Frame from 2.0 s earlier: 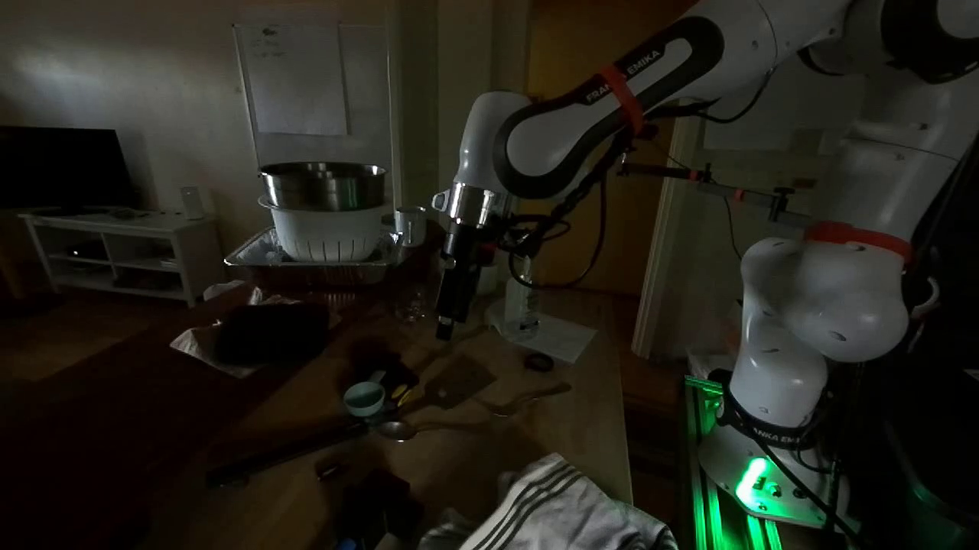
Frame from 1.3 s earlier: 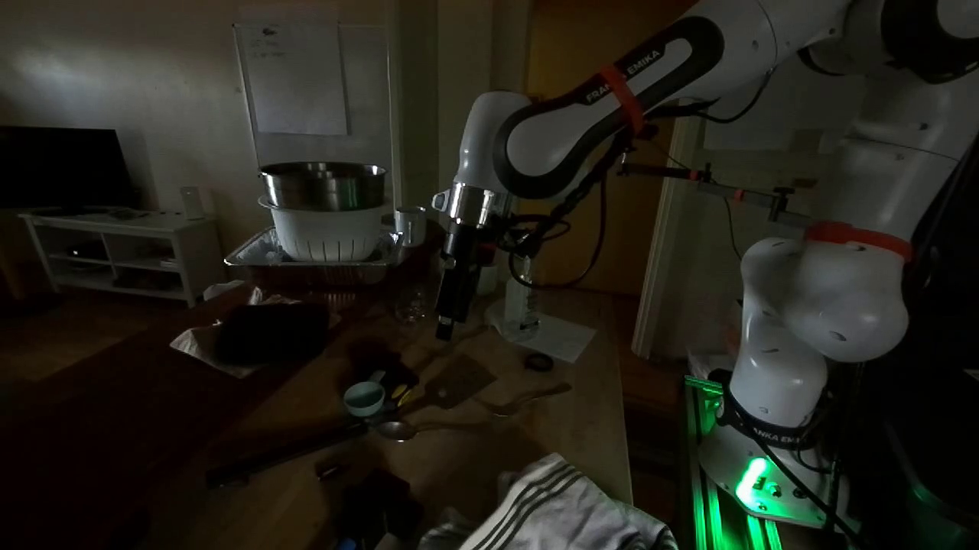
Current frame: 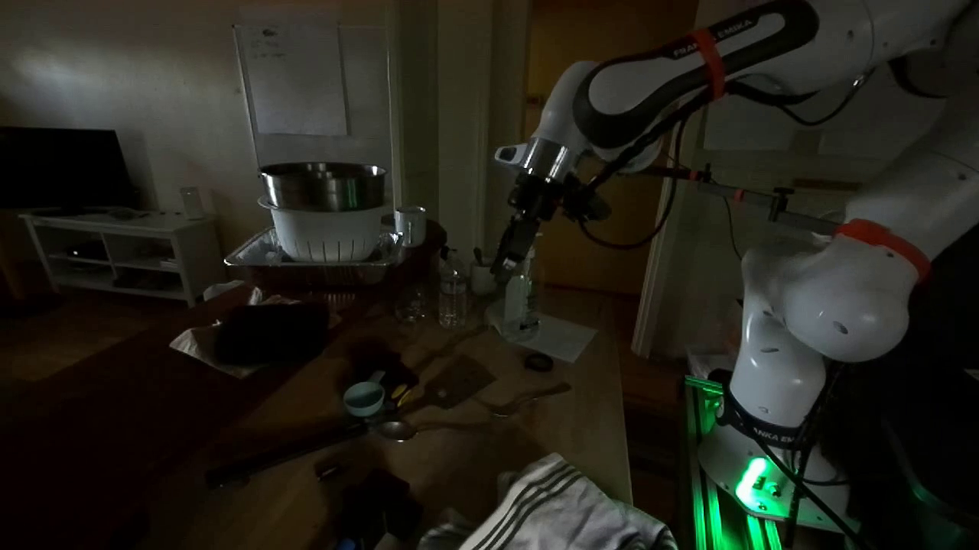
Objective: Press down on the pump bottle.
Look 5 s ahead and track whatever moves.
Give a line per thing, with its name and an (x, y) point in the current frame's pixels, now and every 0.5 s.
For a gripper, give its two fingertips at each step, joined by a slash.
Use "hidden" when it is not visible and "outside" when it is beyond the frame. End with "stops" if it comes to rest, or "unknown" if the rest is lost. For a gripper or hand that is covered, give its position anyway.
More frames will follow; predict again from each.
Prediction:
gripper: (495, 276)/(500, 285) (504, 272)/(510, 279) (568, 266)/(584, 271) (584, 197)/(587, 206) (583, 185)/(583, 194) (571, 167)/(566, 171) (538, 190)/(538, 190) (539, 206)/(538, 206) (539, 220)/(539, 220) stops

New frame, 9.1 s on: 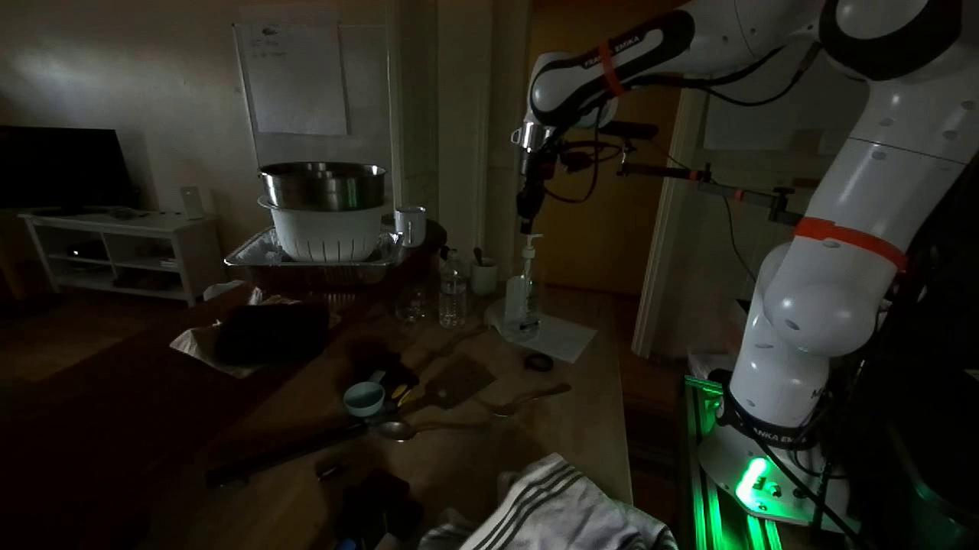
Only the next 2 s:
gripper: (526, 233)/(526, 233) (527, 233)/(527, 233) (528, 220)/(528, 221) (526, 213)/(526, 214) (527, 220)/(524, 225)

